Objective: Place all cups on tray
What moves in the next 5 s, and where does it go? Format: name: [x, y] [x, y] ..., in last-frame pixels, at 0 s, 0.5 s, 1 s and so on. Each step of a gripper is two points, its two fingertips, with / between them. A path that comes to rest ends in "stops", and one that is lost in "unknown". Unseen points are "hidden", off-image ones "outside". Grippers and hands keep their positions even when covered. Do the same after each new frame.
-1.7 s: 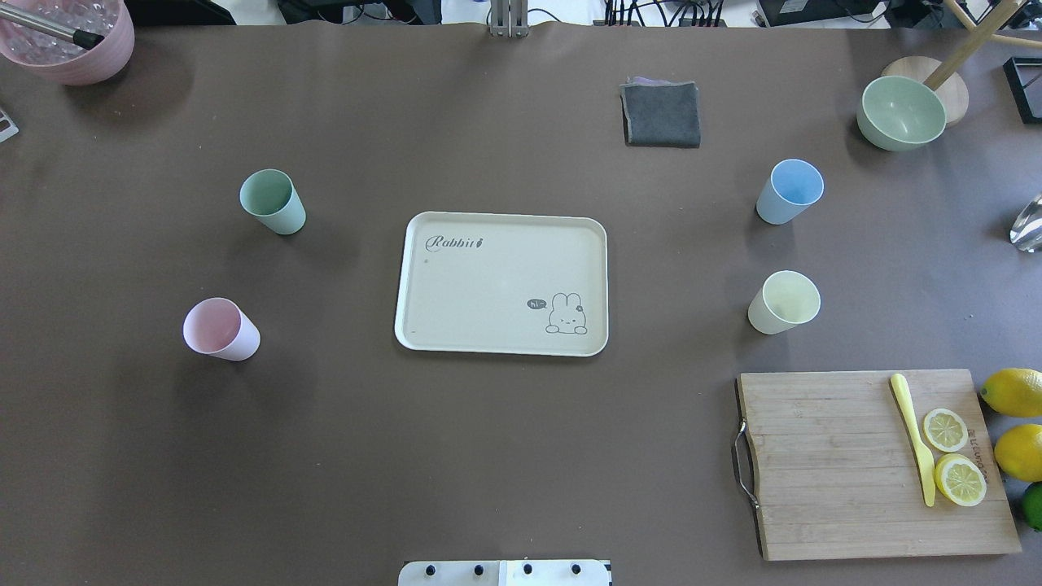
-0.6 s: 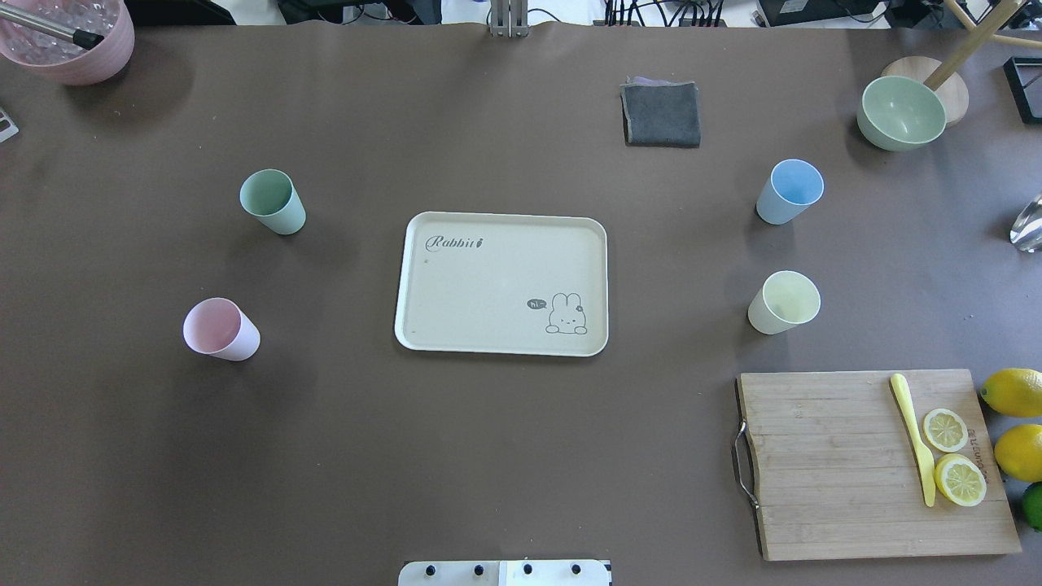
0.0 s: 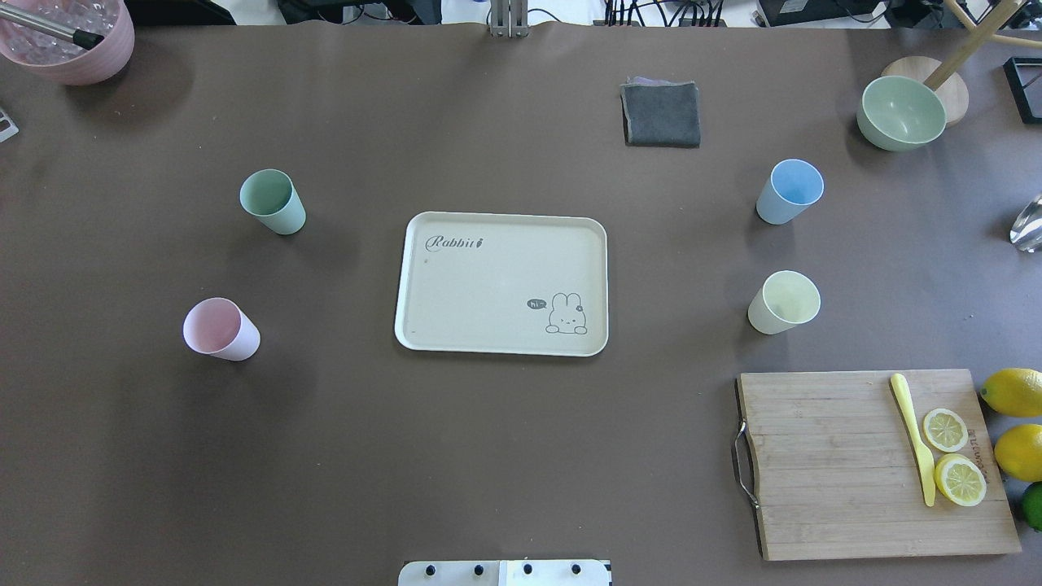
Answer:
pink cup: [221, 329] [221, 329] [221, 329] [221, 329] [221, 329] [229, 324] [239, 319] [273, 301] [362, 283] [421, 282] [432, 290]
pale yellow cup: [783, 303] [783, 303] [783, 303] [783, 303] [783, 303] [783, 303] [783, 303] [773, 298] [706, 282] [639, 278] [598, 290]
robot's left gripper: outside outside [31, 268]/[96, 268] [123, 302]/[182, 301] [170, 318]/[216, 317] [203, 321]/[209, 320] [214, 317]/[216, 317] [237, 303]/[239, 303] [342, 270]/[344, 270] [406, 286]/[408, 286] [412, 293]/[415, 292]
robot's right gripper: outside [1015, 227]/outside [920, 242]/[979, 243] [862, 257]/[920, 255] [834, 265]/[892, 262] [803, 271]/[859, 268] [783, 288]/[834, 284] [785, 293]/[810, 291] [739, 269]/[741, 269] [633, 279]/[635, 279] [595, 297]/[597, 297]

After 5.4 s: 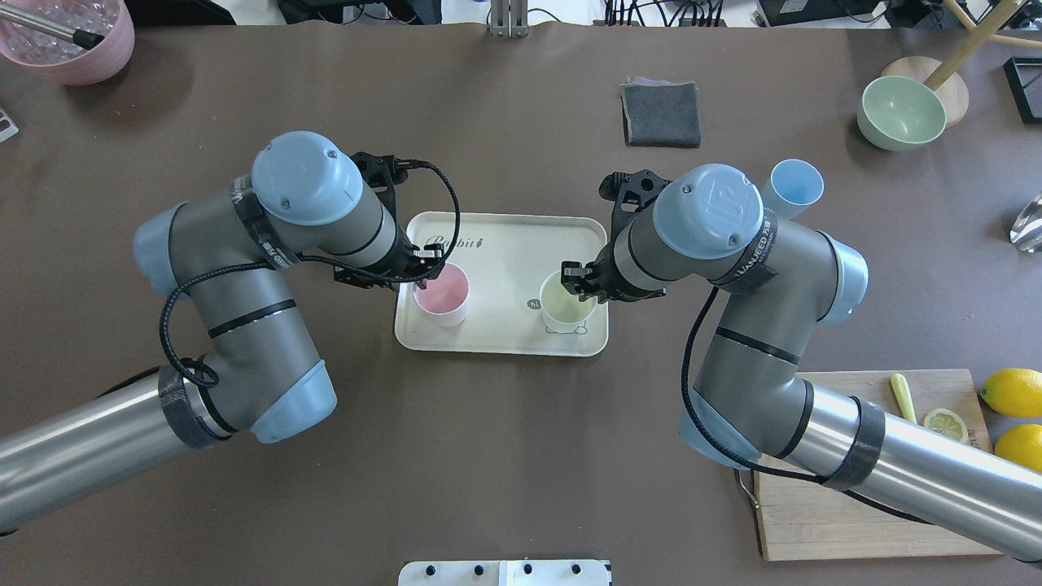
green cup: hidden [272, 202] [272, 202] [272, 202] [272, 202] [282, 199] [340, 191] [392, 200] [422, 229] [433, 239] [432, 235]
blue cup: [790, 192] hidden [790, 192] [790, 192] [790, 192] [790, 192] [790, 192] [790, 192] [713, 198] [633, 212] [592, 228]
robot's left gripper: [402, 285]/[417, 283] [280, 199]/[346, 200] [205, 158]/[271, 166] [201, 171]/[258, 179] [230, 193]/[259, 197] [259, 206]/[263, 206] [315, 186]/[318, 186] [373, 208]/[375, 207] [407, 242]/[410, 242] [406, 245]/[426, 243] [383, 215]/[440, 209]
robot's right gripper: [587, 295]/[596, 296] [601, 246]/[659, 255] [731, 184]/[794, 188] [799, 161]/[862, 161] [850, 140]/[912, 138] [838, 172]/[898, 165] [808, 192]/[864, 185] [807, 191]/[843, 187] [745, 186]/[746, 186] [636, 221]/[638, 221] [594, 242]/[595, 243]

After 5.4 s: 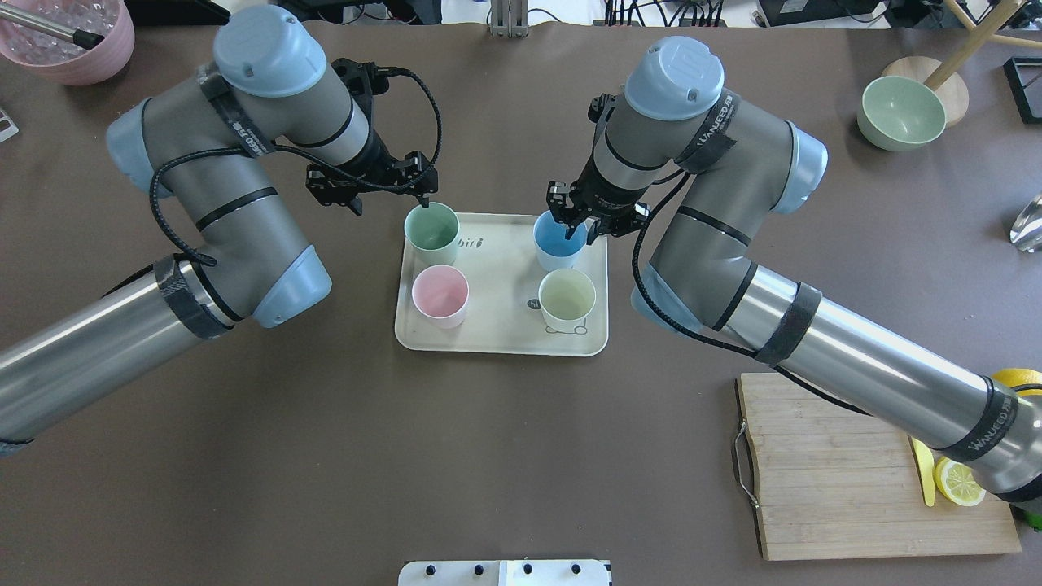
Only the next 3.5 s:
robot's left gripper: [362, 208]/[423, 202] [245, 184]/[311, 189] [53, 153]/[124, 173] outside outside outside outside outside
robot's right gripper: [576, 234]/[587, 237] [687, 172]/[745, 187] [901, 170]/[959, 170] outside outside outside stops

